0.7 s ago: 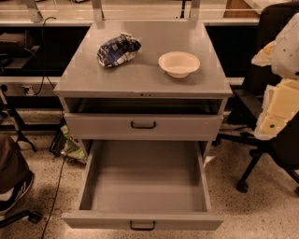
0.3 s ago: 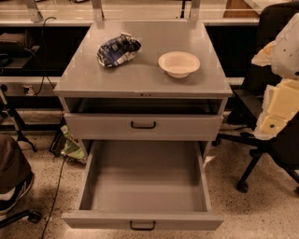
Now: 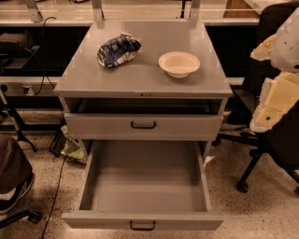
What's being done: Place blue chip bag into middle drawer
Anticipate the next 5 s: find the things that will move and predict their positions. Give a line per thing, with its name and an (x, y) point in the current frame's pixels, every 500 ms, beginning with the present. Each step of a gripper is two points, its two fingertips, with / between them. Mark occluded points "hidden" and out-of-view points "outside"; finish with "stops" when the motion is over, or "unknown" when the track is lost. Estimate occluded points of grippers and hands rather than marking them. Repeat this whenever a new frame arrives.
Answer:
blue chip bag: (119, 50) (119, 50) (119, 50) (119, 50) (119, 50) (119, 50) (119, 50) (117, 50) (115, 49) (110, 50) (99, 53)
robot gripper: (254, 129)/(251, 56) (220, 98)/(228, 36) (197, 83)/(212, 29) (181, 77)/(198, 27) (164, 70)/(185, 25) (141, 63)/(159, 28) (141, 65)/(160, 29) (127, 63)/(144, 31) (113, 61)/(129, 32) (103, 58)/(117, 37) (104, 52)/(110, 46)

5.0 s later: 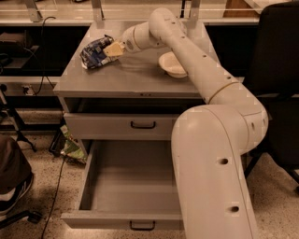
blue chip bag: (99, 53) (104, 51) (115, 54) (130, 65) (144, 85) (153, 99) (150, 109) (147, 124) (143, 145) (139, 162) (136, 171)
robot gripper: (104, 52)/(110, 46) (113, 46)/(117, 43) (126, 45)/(128, 42) (140, 52)/(143, 47) (155, 70)/(158, 65) (165, 84)/(168, 78) (162, 94)/(165, 88) (159, 110)/(162, 104) (156, 132)/(159, 126) (151, 150)/(154, 145) (148, 161)/(151, 156)

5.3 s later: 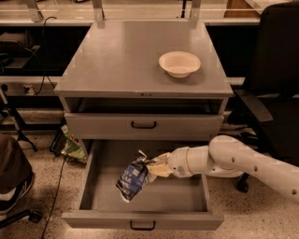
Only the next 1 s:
blue chip bag: (135, 176) (142, 183) (152, 191)
robot gripper: (147, 168)/(149, 162) (148, 176)/(153, 169) (145, 185)/(158, 170)

